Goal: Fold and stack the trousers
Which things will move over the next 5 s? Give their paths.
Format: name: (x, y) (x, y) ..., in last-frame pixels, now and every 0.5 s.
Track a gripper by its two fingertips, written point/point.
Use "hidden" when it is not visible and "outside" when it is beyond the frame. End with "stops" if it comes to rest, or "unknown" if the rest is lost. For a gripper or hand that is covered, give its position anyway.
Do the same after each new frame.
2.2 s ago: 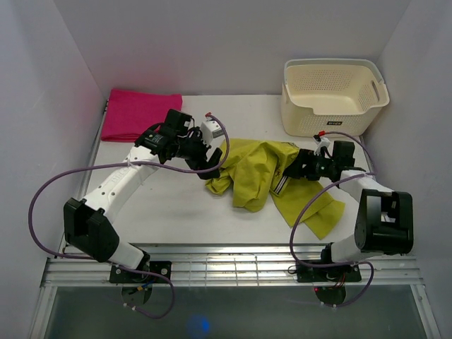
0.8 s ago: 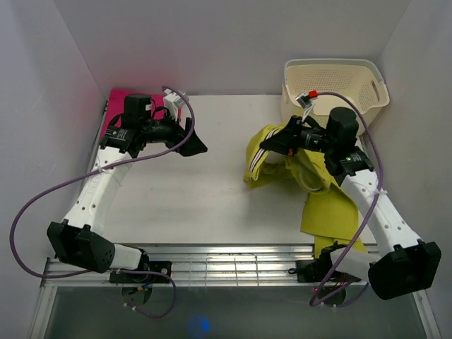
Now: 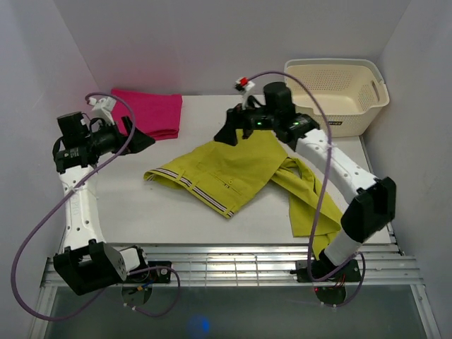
yellow-green trousers: (256, 180) (256, 180) (257, 179) (248, 181) (219, 190) (211, 197) (211, 199) (210, 198) (209, 196) (207, 195) (208, 192)
robot's left gripper: (139, 141)/(155, 140) (211, 189)/(221, 205) (226, 202)/(234, 217) (204, 173)/(204, 173) (127, 137)/(127, 137) (119, 145)/(119, 145) (122, 148)/(122, 148) (117, 147)/(117, 147) (112, 148)/(112, 148) (105, 151)/(105, 151) (94, 152)/(94, 152)
robot's right gripper: (213, 139)/(224, 128) (316, 196)/(332, 187) (319, 215)/(331, 209) (346, 203)/(346, 203) (380, 208)/(380, 208) (380, 195)/(393, 182) (363, 211)/(372, 194) (373, 212)/(380, 193) (380, 218)/(384, 199) (391, 200)/(391, 200) (388, 177)/(388, 177)

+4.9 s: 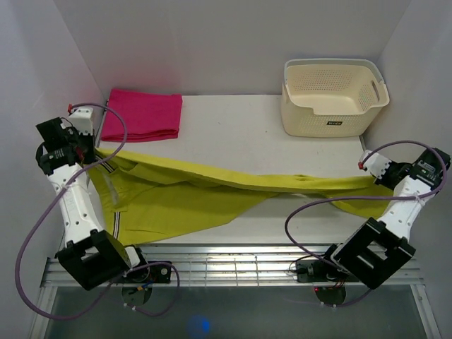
yellow-green trousers: (205, 194) (231, 171) (232, 170) (232, 170) (230, 172) (226, 174) stops
robot's left gripper: (93, 152)/(93, 152) (111, 134)/(111, 134) (96, 168)/(116, 170) (113, 207)/(131, 210) (117, 213)/(128, 215) (102, 208)/(106, 208) (98, 203)/(102, 204) (96, 203)/(99, 203) (84, 205)/(85, 205) (84, 197)/(97, 196) (104, 218)/(113, 217)
robot's right gripper: (393, 180)/(393, 180) (371, 151)/(373, 149) (372, 181)/(386, 161) (358, 223)/(366, 203) (364, 213)/(364, 213) (373, 207)/(378, 194) (355, 224)/(363, 206) (363, 221)/(363, 221) (385, 197)/(385, 197) (362, 184)/(362, 184) (364, 190)/(364, 190)

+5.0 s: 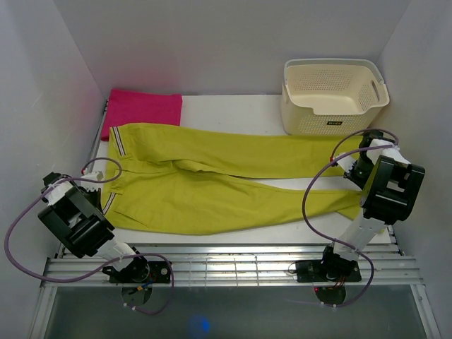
yellow-green trousers: (226, 178) (222, 177) (222, 183) (222, 183) (222, 183) (223, 181) (223, 176) (222, 179) (219, 181) (222, 184) (228, 188)
robot's left gripper: (102, 218)/(102, 218) (81, 209)/(81, 209) (81, 210)/(81, 210) (82, 211)/(82, 211) (83, 212)/(83, 212) (84, 212)/(84, 212) (81, 204)/(81, 204) (74, 208)/(90, 209) (126, 173)/(138, 180) (200, 178)/(206, 183) (215, 186)/(216, 186)
robot's right gripper: (368, 194)/(368, 194) (360, 196)/(362, 193) (369, 184)/(382, 172) (365, 226)/(379, 223) (355, 240)/(370, 240) (383, 222)/(383, 222) (381, 199)/(381, 199) (379, 204)/(396, 194) (365, 219)/(374, 211) (360, 231)/(364, 227) (379, 247)/(379, 247)

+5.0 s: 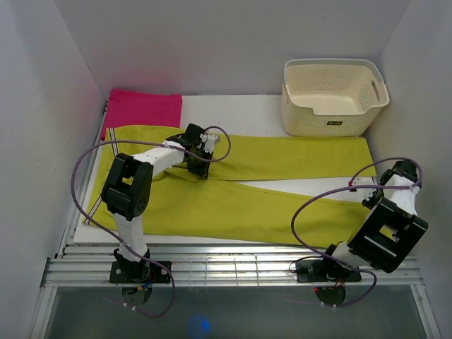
robot's left gripper: (205, 177)/(207, 177) (181, 160)/(190, 164) (133, 205)/(143, 206) (118, 217)/(128, 217) (110, 209)/(120, 209) (109, 188)/(119, 187) (107, 198)/(117, 197) (89, 175)/(110, 175) (99, 129)/(113, 137) (113, 124)/(124, 133) (116, 133)/(123, 140)
robot's right gripper: (388, 223)/(391, 219) (366, 224)/(368, 222) (355, 200)/(357, 198) (343, 173)/(346, 171) (340, 186)/(340, 185) (333, 166)/(333, 166) (333, 176)/(333, 176) (332, 193)/(334, 191) (329, 172)/(343, 158) (339, 172)/(352, 158) (349, 166)/(363, 152)

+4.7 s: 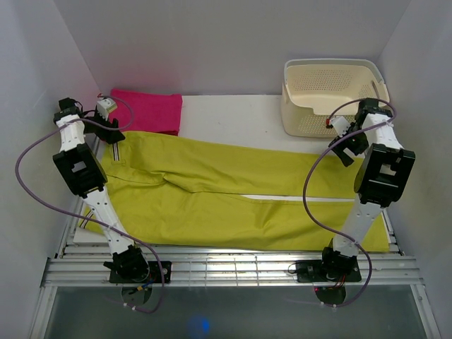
yellow-green trousers: (229, 197) (229, 197) (228, 198) (227, 200) (227, 200) (227, 200) (227, 200) (227, 200) (227, 199) (228, 204) (230, 220)
robot's left gripper: (115, 128)/(125, 137) (117, 135)/(120, 138) (117, 138)/(117, 138) (120, 149)/(120, 149) (118, 147)/(118, 147) (117, 147)/(117, 147) (117, 148)/(117, 148) (116, 149)/(116, 149) (100, 145)/(100, 145) (71, 161)/(71, 161) (98, 231)/(98, 231)
robot's right gripper: (345, 166)/(359, 152) (352, 163)/(365, 149) (353, 161)/(366, 147) (348, 160)/(359, 144) (344, 168)/(348, 161) (350, 169)/(353, 165) (348, 165)/(361, 156) (350, 167)/(350, 167) (362, 155)/(362, 155) (377, 184)/(377, 184) (369, 232)/(369, 232)

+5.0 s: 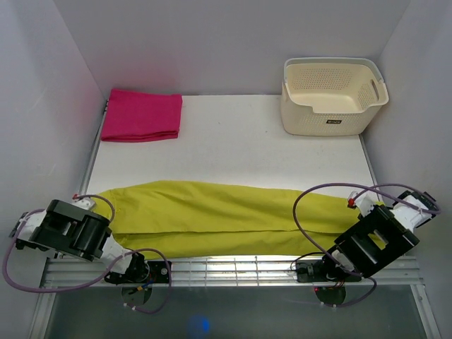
yellow-green trousers: (230, 221) (227, 200) (228, 192) (228, 194) (228, 194) (228, 194) (228, 194) (228, 194) (230, 189) (237, 168) (233, 181)
robot's left gripper: (97, 230)/(97, 230) (103, 203)/(103, 203) (88, 156)/(88, 156) (80, 170)/(91, 183) (81, 194)/(97, 197) (82, 174)/(96, 190) (96, 172)/(102, 187) (95, 178)/(100, 192) (94, 137)/(94, 137) (110, 102)/(110, 102) (86, 142)/(86, 142)
robot's right gripper: (370, 231)/(370, 231) (365, 207)/(365, 207) (366, 184)/(366, 184) (370, 189)/(370, 189) (370, 194)/(370, 194) (370, 195)/(370, 195) (372, 192)/(372, 192) (373, 192)/(373, 192) (371, 175)/(371, 175) (373, 159)/(373, 159) (366, 190)/(366, 190)

